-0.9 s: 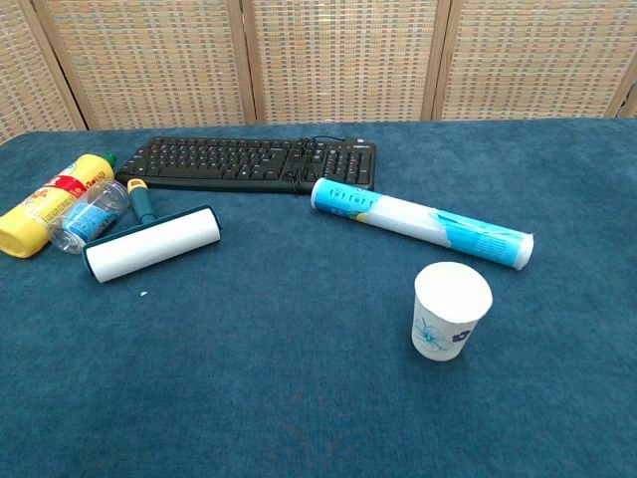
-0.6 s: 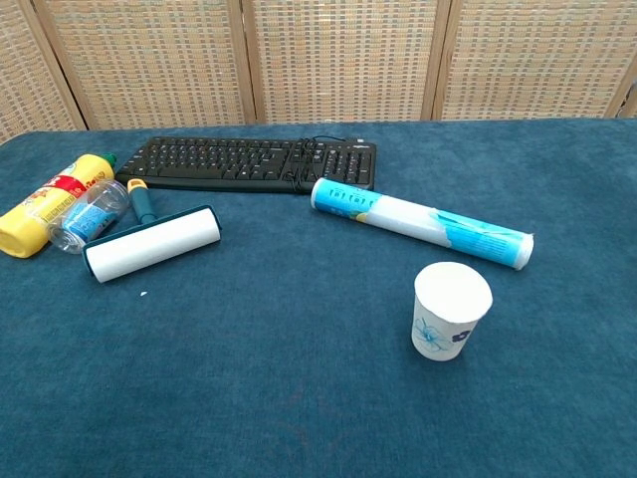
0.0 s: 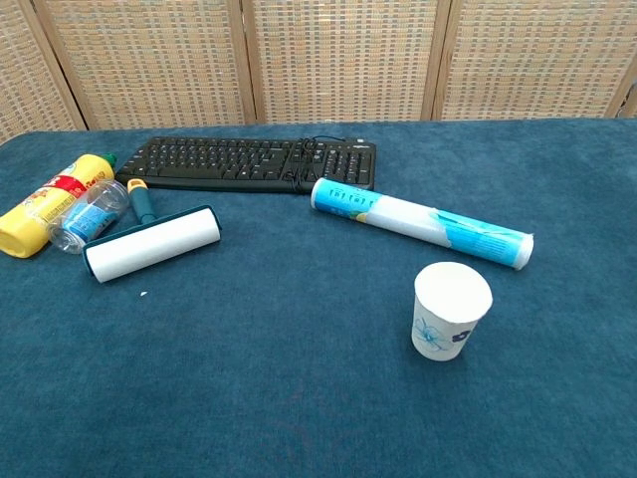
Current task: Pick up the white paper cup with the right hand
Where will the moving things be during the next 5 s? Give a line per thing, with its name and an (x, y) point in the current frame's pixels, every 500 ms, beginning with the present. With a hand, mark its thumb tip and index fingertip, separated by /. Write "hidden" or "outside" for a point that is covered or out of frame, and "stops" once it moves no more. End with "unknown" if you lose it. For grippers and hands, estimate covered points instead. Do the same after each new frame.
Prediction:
white paper cup with blue flowers: (451, 311) (451, 311) (451, 311) (451, 311) (451, 311) (449, 311) (436, 305) (413, 263) (392, 263) (426, 273) (439, 286)
right silver robot hand: outside outside (594, 356)/(515, 236) (530, 340)/(463, 234) (475, 344)/(419, 249) (464, 341)/(422, 262) (448, 331)/(425, 263) (421, 286)/(416, 221) (398, 286)/(402, 225) (442, 289)/(432, 211) (463, 308)/(427, 219)

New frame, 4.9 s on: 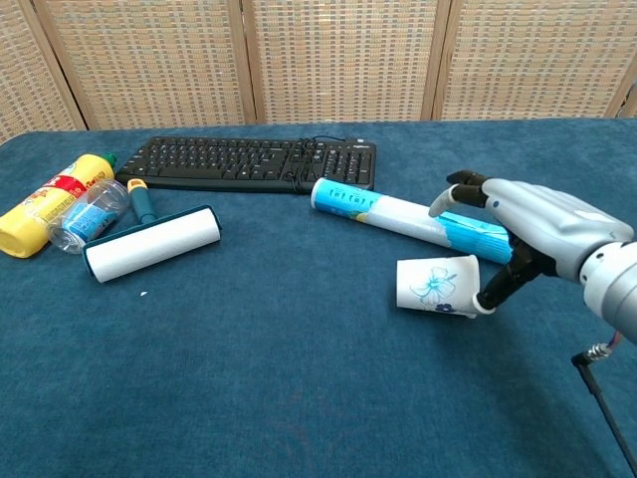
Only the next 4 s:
white paper cup with blue flowers: (439, 286) (439, 287) (439, 288) (439, 288) (439, 290) (429, 286) (411, 258) (412, 263) (434, 277)
right silver robot hand: (470, 304)/(432, 214) (436, 327)/(406, 240) (412, 336)/(389, 253) (411, 326)/(391, 251) (421, 322)/(406, 259) (411, 311)/(405, 254) (390, 273)/(399, 216) (392, 274)/(405, 219) (420, 289)/(431, 234)

